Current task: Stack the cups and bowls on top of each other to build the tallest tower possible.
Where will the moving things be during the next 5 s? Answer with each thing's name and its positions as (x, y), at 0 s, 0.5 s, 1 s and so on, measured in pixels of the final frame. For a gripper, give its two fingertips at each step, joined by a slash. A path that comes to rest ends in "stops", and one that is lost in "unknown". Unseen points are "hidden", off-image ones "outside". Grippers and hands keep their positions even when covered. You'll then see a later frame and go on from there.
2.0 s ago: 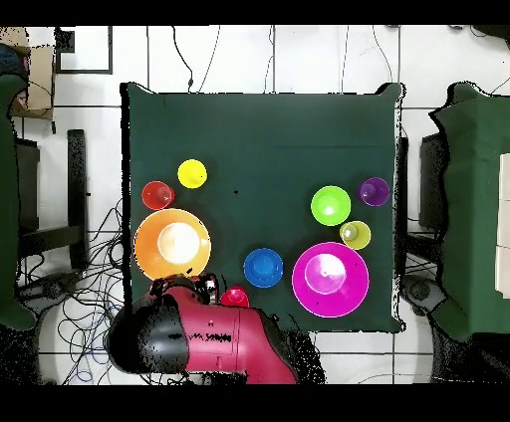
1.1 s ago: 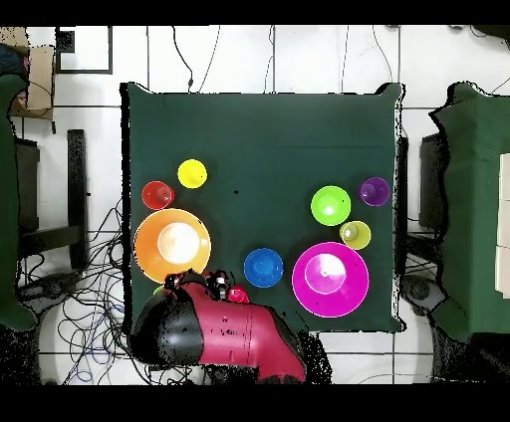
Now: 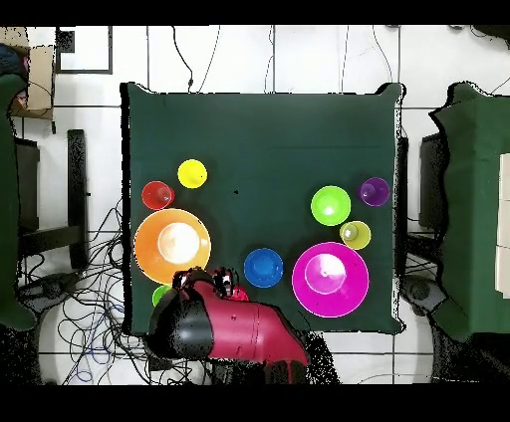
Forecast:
gripper: (204, 267)/(221, 267) (204, 263)/(221, 263) (203, 260)/(220, 261) (201, 262)/(217, 262) (197, 267)/(212, 267) (191, 270)/(207, 270) (190, 273)/(205, 273) (190, 274)/(205, 274) (189, 278)/(204, 277) stops

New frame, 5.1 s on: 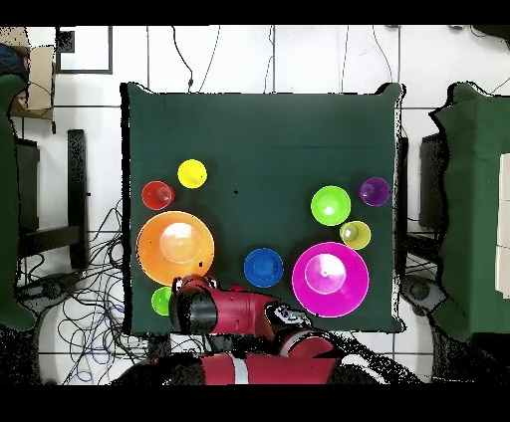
large orange bowl: (176, 248) (174, 247) (174, 247) (174, 247) (174, 247) (179, 252) (187, 255) (182, 255) (176, 258) stops
green cup: (167, 300) (167, 300) (167, 300) (167, 300) (167, 300) (167, 300) (167, 300) (166, 303) (166, 308) stops
gripper: (189, 277)/(204, 277) (190, 272)/(205, 272) (190, 266)/(205, 268) (193, 263)/(207, 267) (205, 258)/(219, 262) (208, 254)/(222, 259) (210, 255)/(223, 259) (209, 253)/(222, 258) (207, 249)/(220, 254) (202, 247)/(216, 252) (198, 248)/(212, 251)

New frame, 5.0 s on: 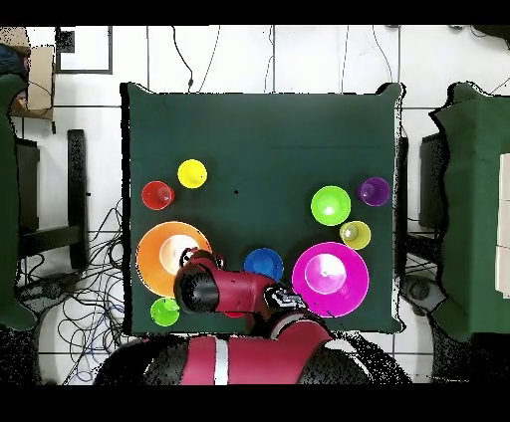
large orange bowl: (175, 260) (171, 259) (169, 259) (169, 259) (170, 258) (169, 257) (170, 255) (171, 252) (171, 248) (171, 245) (177, 236)
gripper: (198, 248)/(212, 251) (193, 245)/(207, 248) (193, 241)/(208, 243) (194, 237)/(208, 240) (196, 240)/(210, 243) (197, 241)/(211, 243) (199, 241)/(213, 244) (202, 242)/(212, 244) (201, 242)/(210, 243) (202, 242)/(210, 244) (208, 238)/(210, 238)

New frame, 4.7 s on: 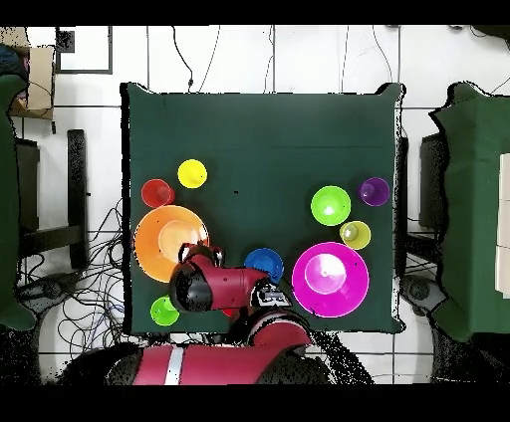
large orange bowl: (172, 243) (181, 231) (195, 232) (206, 231) (215, 228) (228, 224) (239, 218) (237, 211) (236, 200) (238, 188) (244, 178)
red cup: (158, 193) (160, 184) (165, 188) (168, 192) stops
gripper: (204, 241)/(208, 241) (214, 234)/(215, 234) (228, 230)/(228, 230) (237, 231)/(237, 231) (246, 228)/(246, 228) (259, 223)/(259, 223) (274, 217)/(274, 217) (270, 207)/(270, 207) (268, 194)/(268, 194) (268, 180)/(268, 180) (278, 170)/(278, 170)

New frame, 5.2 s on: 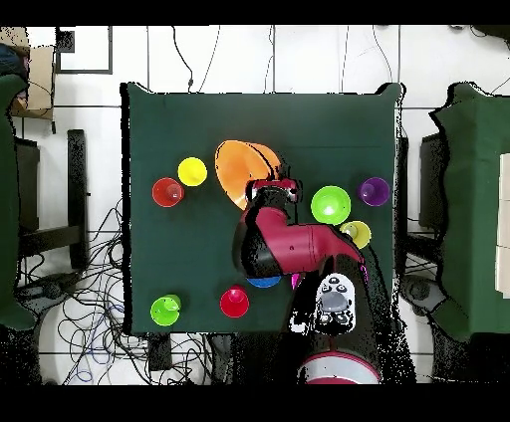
large orange bowl: (247, 174) (251, 164) (255, 162) (265, 164) (277, 161) (286, 157) (287, 149) (281, 139) (284, 139) (286, 143) (287, 143)
gripper: (279, 166)/(279, 166) (282, 155)/(282, 155) (285, 157)/(285, 157) (294, 163)/(294, 163) (306, 161)/(306, 161) (315, 158)/(315, 158) (314, 151)/(314, 151) (308, 143)/(308, 143) (309, 144)/(309, 144) stops

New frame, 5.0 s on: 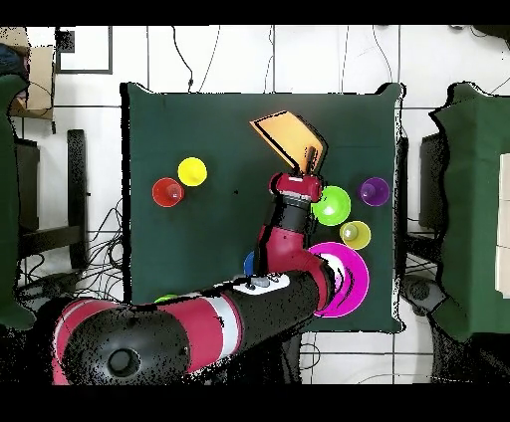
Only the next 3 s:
large orange bowl: (287, 143) (277, 149) (267, 168) (264, 193) (264, 220) (255, 245) (229, 256)
gripper: (309, 147)/(309, 147) (294, 150)/(294, 150) (283, 170)/(283, 170) (280, 199)/(280, 199) (279, 228)/(279, 228) (270, 267)/(270, 267) (248, 272)/(248, 272)

